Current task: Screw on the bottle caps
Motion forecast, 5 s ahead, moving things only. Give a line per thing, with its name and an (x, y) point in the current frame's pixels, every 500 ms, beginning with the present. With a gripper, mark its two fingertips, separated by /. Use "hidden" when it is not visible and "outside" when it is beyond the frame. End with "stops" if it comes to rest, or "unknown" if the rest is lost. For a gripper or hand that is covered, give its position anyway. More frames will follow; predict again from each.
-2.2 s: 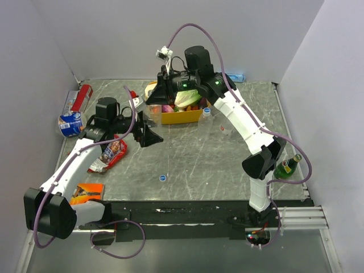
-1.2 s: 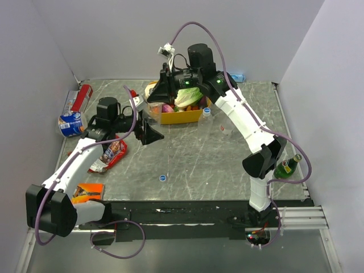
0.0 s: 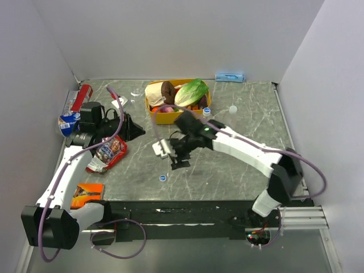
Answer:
clear plastic bottle: (135, 112) (129, 111) (129, 114) (128, 114) (127, 116) (147, 138) (164, 156) (164, 156) (163, 156) (161, 150) (158, 147)
blue and white bottle cap: (163, 178) hidden hidden hidden hidden (185, 132) (182, 149) (179, 149) (177, 148) (174, 139) (172, 135)
robot's left gripper: (143, 130)/(145, 132) (138, 127)/(140, 130) (138, 131)/(140, 133) (137, 132)/(139, 134) (137, 134)/(139, 135) (151, 152)/(152, 155) (168, 165)/(168, 169) (168, 164)/(168, 168) (167, 164)/(167, 168) (164, 156)/(165, 159) (156, 152)/(158, 156)
robot's right gripper: (172, 168)/(165, 154) (169, 181)/(159, 172) (167, 179)/(160, 174) (166, 182)/(160, 177) (165, 181)/(161, 177) (184, 137)/(182, 130) (185, 153)/(182, 145) (182, 150)/(179, 143) (180, 151)/(178, 144) (175, 141)/(175, 134) (173, 137)/(174, 132)

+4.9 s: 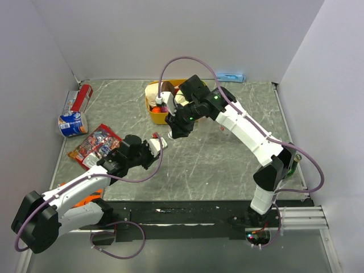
clear plastic bottle: (158, 147) (158, 149) (157, 149) (156, 147) (162, 150) (163, 152) (164, 154) (163, 153) (158, 146) (156, 140) (158, 138)
blue and white bottle cap: (172, 135) (171, 136) (171, 137) hidden (176, 140) hidden hidden hidden (171, 133) (165, 125) (166, 122)
robot's left gripper: (157, 153)/(159, 156) (156, 153)/(158, 156) (159, 149)/(161, 152) (162, 146)/(164, 149) (168, 159)/(169, 162) (170, 162)/(171, 166) (170, 161)/(171, 165) (168, 157)/(169, 160) (161, 148)/(164, 151) (158, 148)/(161, 150) (161, 145)/(164, 148)
robot's right gripper: (173, 138)/(175, 132) (172, 138)/(174, 134) (170, 145)/(173, 138) (174, 150)/(179, 135) (193, 149)/(190, 127) (187, 157)/(177, 141) (185, 155)/(179, 146) (179, 147)/(176, 140) (170, 132)/(171, 127) (163, 124)/(166, 120) (161, 123)/(166, 117)

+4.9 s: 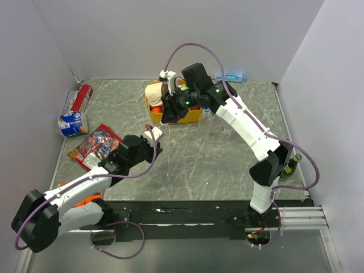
clear plastic bottle: (157, 138) (162, 141) (165, 151) (165, 155) (163, 152) (161, 148) (160, 143) (159, 137) (162, 141) (166, 151) (166, 152)
blue and white bottle cap: (164, 122) (173, 126) (180, 141) (180, 147) (178, 143) (176, 137) (173, 130) (170, 122) (176, 128) (183, 146) (183, 148)
robot's left gripper: (160, 147)/(162, 149) (166, 149)/(168, 151) (169, 158)/(170, 162) (169, 160)/(170, 164) (169, 158)/(170, 162) (169, 156)/(170, 160) (163, 143)/(165, 146) (158, 143)/(161, 146) (163, 150)/(165, 153) (169, 160)/(169, 164) (168, 161)/(168, 165)
robot's right gripper: (161, 122)/(165, 117) (178, 137)/(182, 119) (190, 141)/(187, 120) (190, 155)/(179, 139) (189, 153)/(180, 142) (184, 149)/(180, 142) (172, 129)/(173, 123) (169, 124)/(172, 120) (187, 119)/(193, 105) (192, 157)/(182, 138) (189, 153)/(184, 146)

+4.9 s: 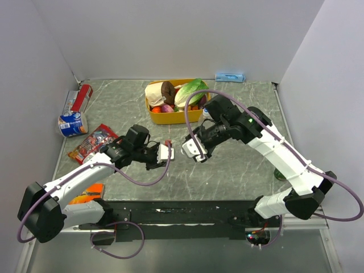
clear plastic bottle: (167, 154) (161, 144) (161, 138) (164, 141) (168, 150) (168, 149) (163, 136) (156, 124) (160, 129) (165, 140) (166, 142)
blue and white bottle cap: (185, 151) (177, 134) (175, 125) (180, 132) (187, 147) (186, 146) (179, 129) (173, 119) (179, 128) (184, 139) (185, 141)
robot's left gripper: (168, 161)/(168, 165) (165, 154)/(166, 158) (152, 142)/(154, 144) (160, 152)/(161, 155) (165, 155)/(165, 159) (166, 155)/(165, 159) (157, 135)/(159, 138) (143, 119)/(144, 122) (150, 119)/(151, 122) (157, 146)/(157, 150) (160, 148)/(160, 152)
robot's right gripper: (189, 154)/(183, 144) (182, 144)/(180, 137) (172, 126)/(175, 123) (188, 118)/(189, 106) (197, 156)/(190, 141) (189, 151)/(185, 144) (176, 123)/(176, 117) (173, 119)/(175, 119) (184, 101)/(189, 98) (201, 142)/(198, 123) (190, 147)/(184, 133)

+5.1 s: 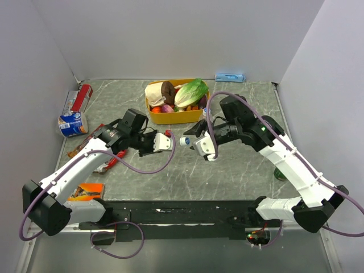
clear plastic bottle: (166, 142) (163, 139) (163, 126) (168, 122) (165, 136) (164, 138) (165, 135) (164, 130) (168, 128) (174, 129) (176, 131)
blue and white bottle cap: (185, 141) (181, 135) (176, 114) (185, 120) (182, 130) (181, 130) (182, 127) (174, 116) (172, 109) (175, 113) (175, 116)
robot's left gripper: (161, 148)/(160, 152) (160, 145)/(160, 149) (155, 127)/(157, 130) (154, 121)/(155, 125) (157, 140)/(159, 144) (164, 144)/(165, 149) (166, 143)/(167, 147) (163, 132)/(169, 143) (139, 142)/(149, 159) (129, 152)/(140, 168) (130, 152)/(140, 168)
robot's right gripper: (189, 147)/(184, 134) (182, 138)/(182, 136) (172, 109)/(175, 106) (178, 111)/(182, 111) (196, 121)/(196, 106) (186, 132)/(183, 117) (182, 131)/(180, 124) (171, 113)/(172, 107) (171, 111)/(173, 105) (174, 117)/(176, 111) (173, 119)/(175, 114)

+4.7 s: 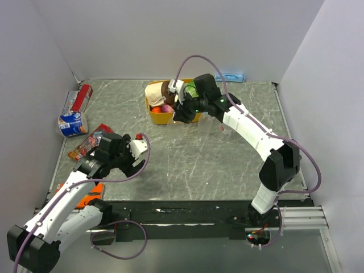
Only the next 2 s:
robot's right gripper: (174, 118)/(176, 113) (173, 120)/(175, 114) (172, 121)/(176, 114) (170, 124)/(177, 110) (172, 110)/(185, 97)

